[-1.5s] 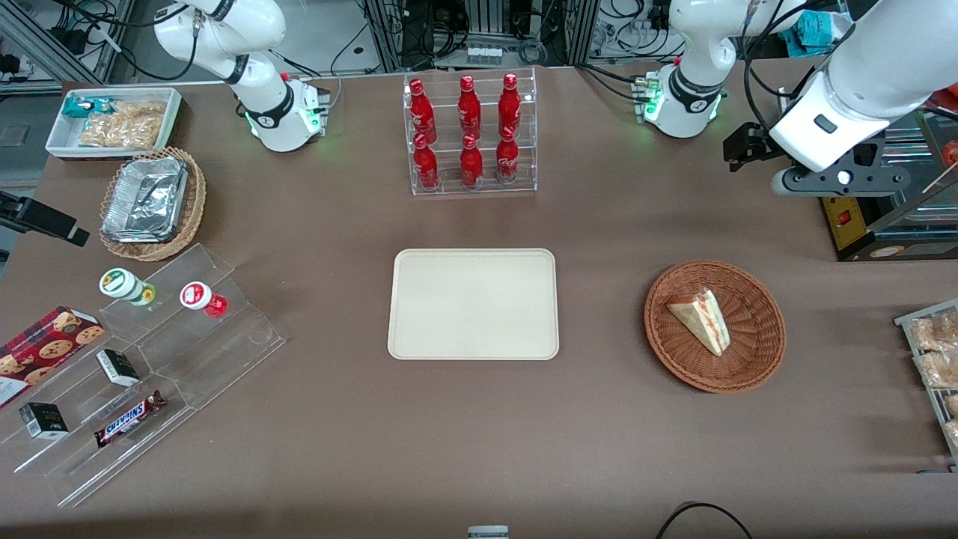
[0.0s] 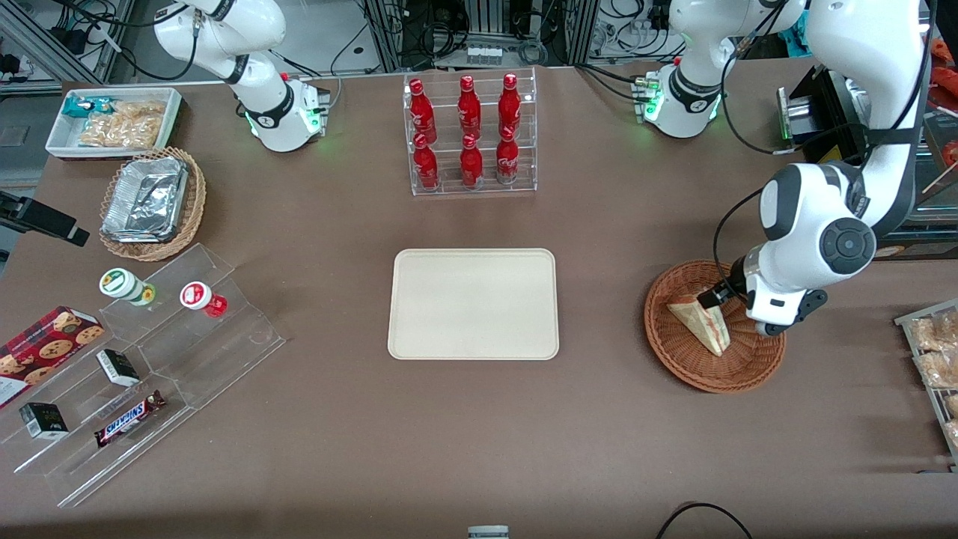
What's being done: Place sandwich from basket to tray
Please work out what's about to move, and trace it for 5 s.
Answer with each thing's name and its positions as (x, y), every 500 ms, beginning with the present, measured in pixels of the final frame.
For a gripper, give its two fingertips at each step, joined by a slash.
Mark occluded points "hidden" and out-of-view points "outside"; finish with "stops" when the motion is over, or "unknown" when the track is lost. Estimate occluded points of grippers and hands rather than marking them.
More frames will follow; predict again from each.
wrapped triangular sandwich: (700, 320) (700, 320) (698, 323) (677, 321) (604, 292) (494, 283) (469, 299) hidden (465, 296) stops
gripper: (703, 298)/(738, 275) (694, 315)/(723, 289) (684, 324)/(708, 303) (683, 319)/(691, 313) (591, 260)/(598, 259) (491, 258)/(498, 258) (462, 280)/(477, 280) (484, 310)/(528, 305) (658, 291)/(715, 284) (762, 217)/(824, 211) (751, 163)/(816, 159)

